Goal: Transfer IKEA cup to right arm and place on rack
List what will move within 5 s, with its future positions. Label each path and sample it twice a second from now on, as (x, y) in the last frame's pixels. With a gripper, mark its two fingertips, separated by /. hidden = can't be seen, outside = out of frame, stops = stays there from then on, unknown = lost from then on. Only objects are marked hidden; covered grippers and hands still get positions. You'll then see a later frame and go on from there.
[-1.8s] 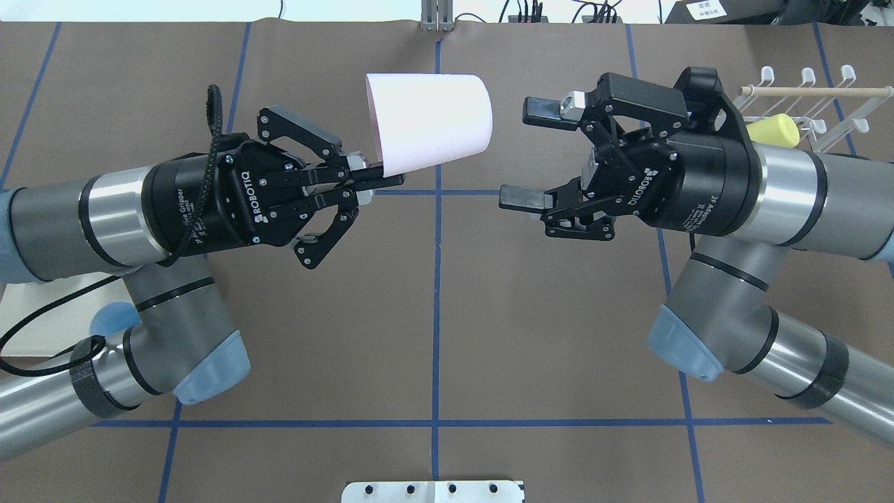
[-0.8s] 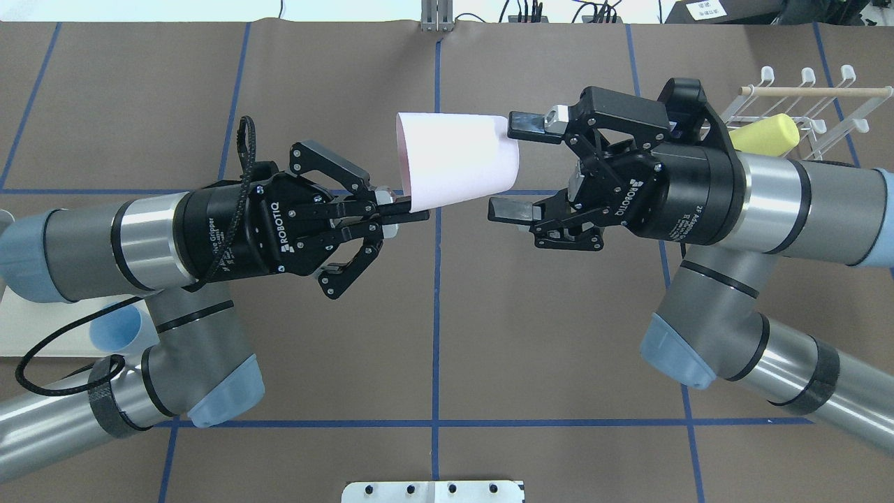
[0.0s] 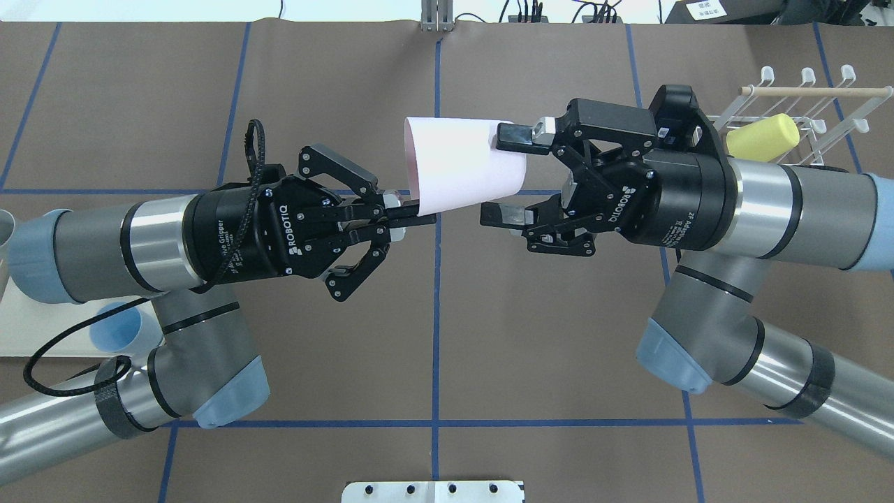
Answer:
pale pink cup: (464, 163) (463, 165) (465, 164) (511, 153) (606, 132) (734, 96) (821, 94) (853, 99) (847, 106) (841, 113) (834, 116)
robot's left gripper: (436, 210)/(436, 207) (436, 211)/(435, 208) (432, 242)/(421, 173) (385, 226)/(364, 127) (309, 182)/(306, 107) (248, 154)/(262, 101) (203, 117)/(225, 71) (176, 103)/(205, 61) stops
robot's right gripper: (495, 140)/(481, 210) (484, 149)/(474, 204) (484, 152)/(474, 204) (512, 129)/(502, 179) (612, 126)/(620, 153) (747, 91)/(766, 108) (832, 92)/(862, 92) (857, 102)/outside (852, 110)/(891, 104) (839, 116)/(877, 110) (829, 117)/(866, 111)

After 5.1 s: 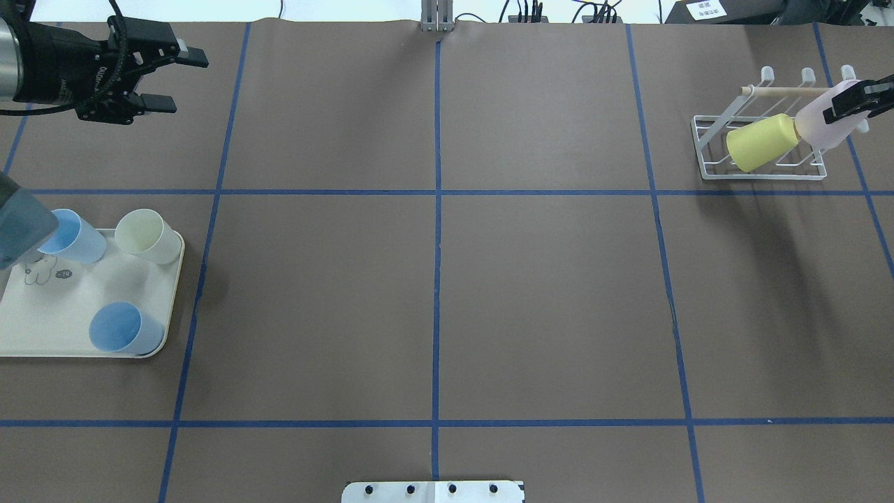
pale pink cup: (833, 116) (830, 117) (828, 117) (828, 117) (828, 114) (830, 111) (832, 112) (833, 113) (826, 121) (813, 133) (805, 140)
robot's right gripper: (828, 117)/(865, 111) (825, 121)/(862, 114) (823, 123)/(860, 117) (822, 121)/(859, 114) (822, 119)/(859, 112) (826, 113)/(863, 107) (830, 114)/(868, 107) (830, 115)/(870, 107) (821, 117)/(860, 109) (808, 116)/(857, 107) (803, 114)/(859, 104)

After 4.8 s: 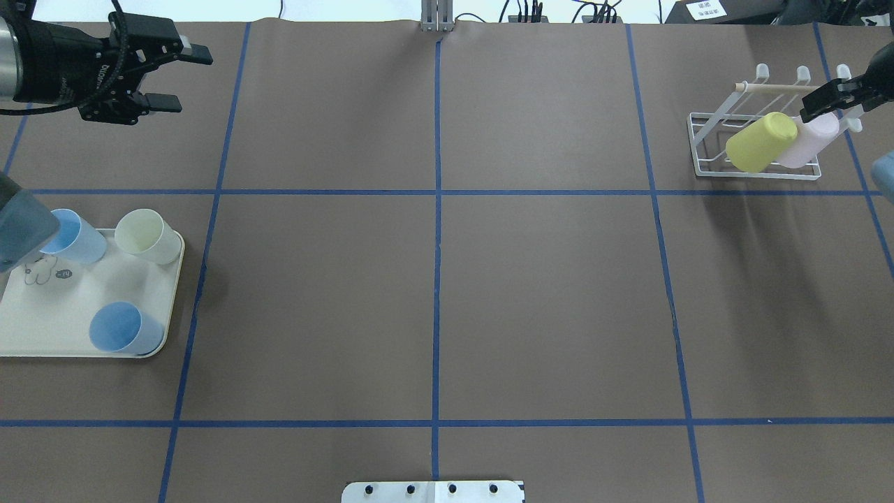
light blue cup: (126, 328) (126, 328) (126, 328) (126, 328) (126, 328) (126, 328) (138, 317) (152, 304) (241, 263) (335, 220) (393, 184)
grey cup: hidden hidden (10, 238) (10, 238) (10, 238) hidden hidden (24, 257) hidden hidden hidden
robot's left gripper: (180, 102)/(208, 59) (160, 114)/(191, 79) (67, 152)/(114, 144) outside/(48, 209) (45, 283)/(98, 281) (71, 313)/(121, 312) (93, 324)/(116, 324) (119, 309)/(121, 309) (204, 253)/(206, 252) (314, 213)/(315, 212) (366, 211)/(367, 210)
robot's right gripper: (805, 116)/(862, 105) (796, 111)/(853, 104) (790, 111)/(846, 107) (785, 113)/(840, 109) (780, 111)/(834, 108) (777, 114)/(831, 111) (778, 114)/(831, 112) (765, 101)/(819, 104) (699, 85)/(752, 101) (613, 91)/(666, 116) (552, 83)/(597, 123)

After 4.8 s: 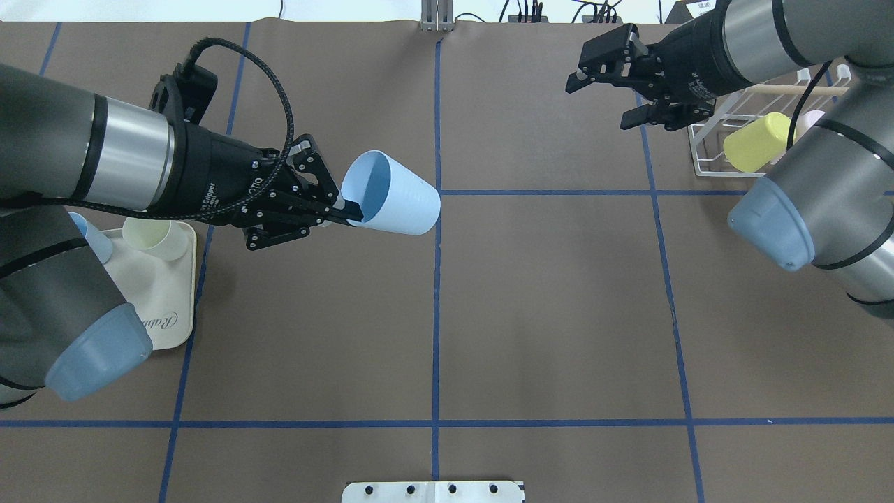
light blue cup: (391, 194) (396, 169) (401, 145) (403, 122) (392, 111) (393, 114) (407, 131) (421, 141) (433, 151) stops
robot's left gripper: (354, 214)/(356, 213) (379, 195)/(380, 193) (381, 177)/(381, 175) (371, 157)/(371, 154) (359, 142)/(359, 140) (368, 155)/(368, 152) (390, 179)/(389, 176) (403, 190)/(402, 187) (407, 195)/(407, 193) (411, 202)/(411, 199) (409, 231)/(402, 170)
robot's right gripper: (573, 88)/(623, 121) (544, 77)/(583, 123) (540, 61)/(567, 120) (540, 60)/(546, 130) (510, 97)/(505, 165) (476, 117)/(474, 185) (465, 118)/(464, 187) (456, 122)/(454, 191) (448, 129)/(448, 188) (443, 132)/(443, 182) (444, 130)/(443, 181)

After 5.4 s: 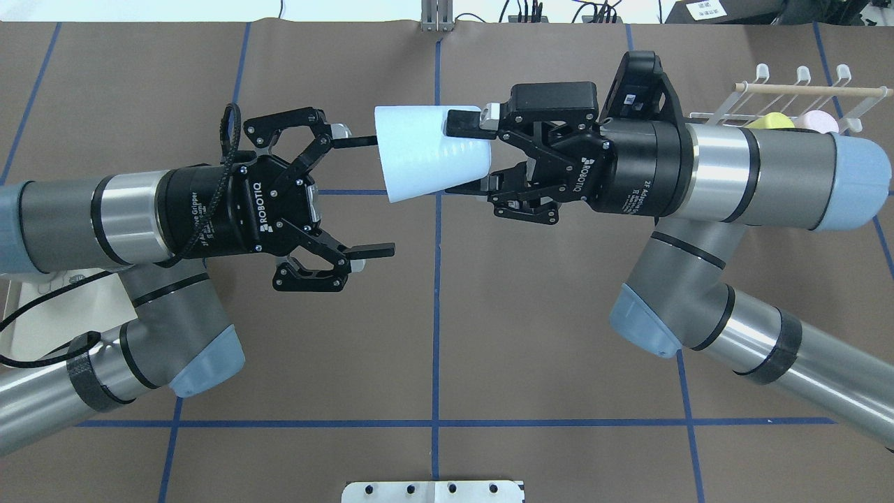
light blue cup: (432, 151) (495, 126) (599, 102) (709, 87) (818, 82) (860, 92) (880, 106) (877, 104) (876, 105) (872, 111) (869, 118)
robot's left gripper: (394, 242)/(382, 142) (352, 189)/(336, 92) (312, 167)/(309, 86) (253, 142)/(272, 83) (186, 119)/(214, 76) (117, 89)/(155, 61) (39, 87)/(87, 74) outside/(36, 73) outside/(24, 81) stops
robot's right gripper: (446, 128)/(446, 179) (499, 107)/(496, 153) (595, 98)/(602, 129) (717, 61)/(736, 83) (819, 77)/(850, 81) (883, 91)/outside (879, 106)/outside (873, 103)/outside (870, 105)/outside (866, 108)/outside (859, 115)/outside

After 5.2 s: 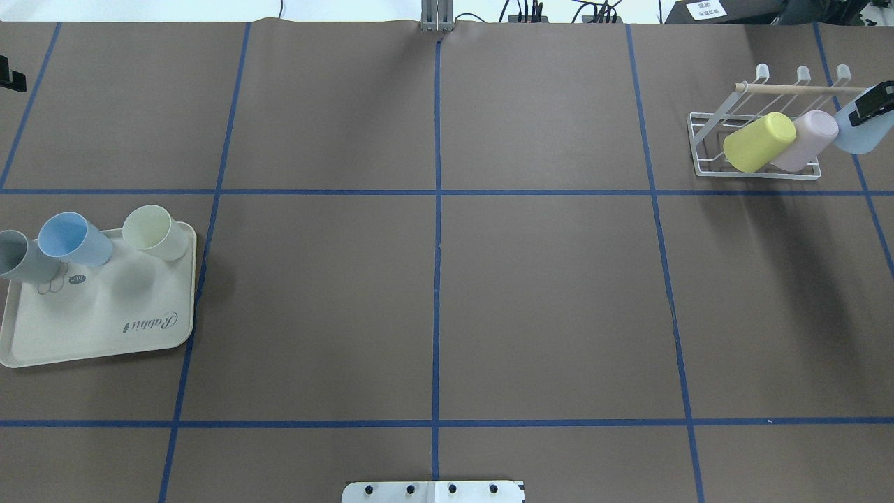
light blue cup: (867, 120) (861, 125) (849, 140) stops
robot's left gripper: outside/(20, 84) outside/(21, 84) outside/(20, 84) outside/(19, 85) outside outside outside outside outside outside outside/(4, 241)
robot's right gripper: (854, 120)/(893, 113) (849, 125)/(887, 118) (841, 129)/(882, 121) (835, 127)/(886, 118) (833, 113)/(884, 104) (838, 89)/(891, 84) (834, 85)/(887, 82) (838, 100)/(891, 97) (857, 130)/outside stops

